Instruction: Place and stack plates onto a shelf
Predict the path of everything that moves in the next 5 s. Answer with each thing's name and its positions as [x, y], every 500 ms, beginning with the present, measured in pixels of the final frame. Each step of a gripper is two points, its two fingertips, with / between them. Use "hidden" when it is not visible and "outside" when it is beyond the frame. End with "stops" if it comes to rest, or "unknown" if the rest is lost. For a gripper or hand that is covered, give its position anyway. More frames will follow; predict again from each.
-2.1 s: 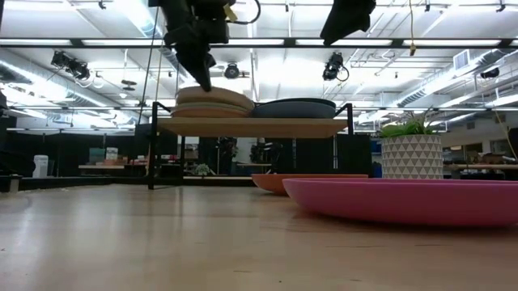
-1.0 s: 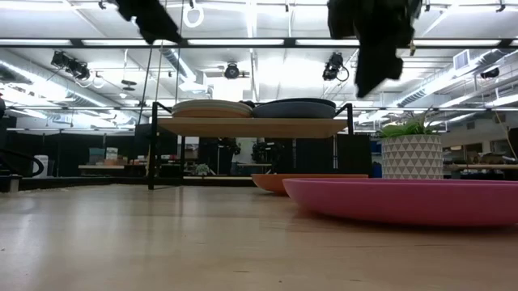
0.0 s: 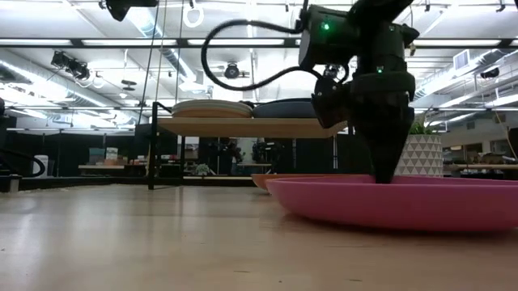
pink plate: [402, 203] [339, 135] [276, 67] hidden hidden hidden hidden hidden hidden hidden hidden
robot's left gripper: [158, 4]/outside [167, 2]/outside outside [190, 7]/outside [195, 13]/[195, 1] [196, 19]/[197, 12] [204, 3]/outside outside outside [203, 5]/outside [202, 7]/outside
robot's right gripper: [383, 190]/[383, 190] [281, 96]/[282, 96] [300, 65]/[300, 65] [323, 97]/[323, 97] [319, 100]/[325, 103] [319, 24]/[323, 29] outside outside [464, 12]/[456, 27] outside outside

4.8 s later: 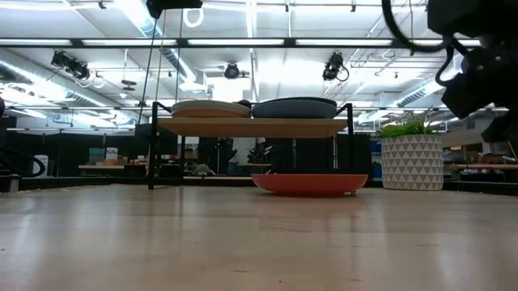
peach plate: hidden hidden [516, 174] [516, 194] [516, 191] [445, 51] [352, 5] [321, 2] [305, 1] [289, 0] [286, 0]
robot's left gripper: [203, 5]/outside [201, 9]/[201, 0] [201, 10]/[201, 1] [201, 10]/[201, 1] [201, 10]/[201, 1] [203, 5]/outside outside outside outside outside outside
robot's right gripper: outside outside outside outside outside [433, 105]/[433, 105] [330, 13]/[330, 14] [326, 23]/[326, 24] [327, 21]/[327, 22] [308, 13]/[308, 14] [309, 1]/[310, 5]

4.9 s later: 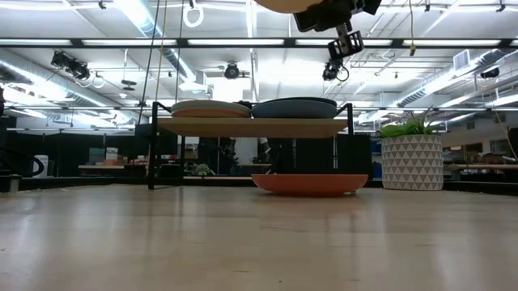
peach plate: [287, 0] [282, 0] [259, 28] [236, 56] [218, 78] hidden hidden hidden hidden hidden hidden
robot's left gripper: outside outside outside [199, 30]/[198, 30] [209, 69]/[208, 70] [210, 72]/[210, 72] [227, 28]/[225, 18] [225, 52]/[226, 43] [210, 35]/[210, 24] [187, 30]/[188, 20] [181, 40]/[182, 30]
robot's right gripper: [309, 4]/[309, 6] outside/[298, 2] outside/[299, 8] outside outside outside outside outside/[312, 4] [309, 68]/[310, 74] [338, 158]/[334, 158] [350, 185]/[344, 181]

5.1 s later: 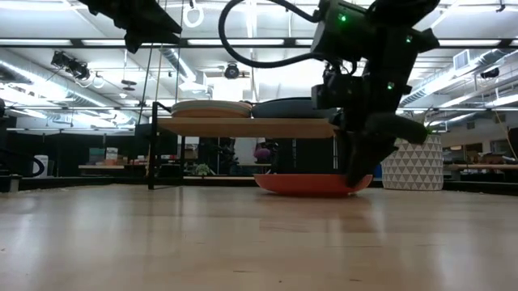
red-orange plate: [313, 184] [288, 114] [263, 43] [283, 55] [293, 98] stops
robot's left gripper: [181, 41]/[182, 31] [181, 37]/[182, 27] outside outside outside outside outside outside [146, 18]/[144, 6] [150, 68]/[150, 55] [144, 96]/[147, 84]
robot's right gripper: [349, 186]/[344, 181] [349, 187]/[349, 187] [282, 29]/[282, 30] [290, 56]/[290, 56] [297, 82]/[297, 82] [285, 59]/[286, 60] [300, 111]/[303, 111] [290, 85]/[293, 85] [276, 46]/[276, 46] [305, 67]/[305, 67] [362, 81]/[362, 82]

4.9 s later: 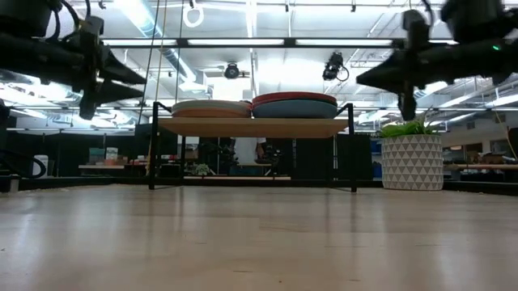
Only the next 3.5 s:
robot's left gripper: [145, 92]/[147, 81] [138, 112]/[142, 102] [136, 116]/[139, 110] stops
robot's right gripper: [354, 81]/[354, 81] [372, 88]/[372, 89] [376, 112]/[376, 113] stops

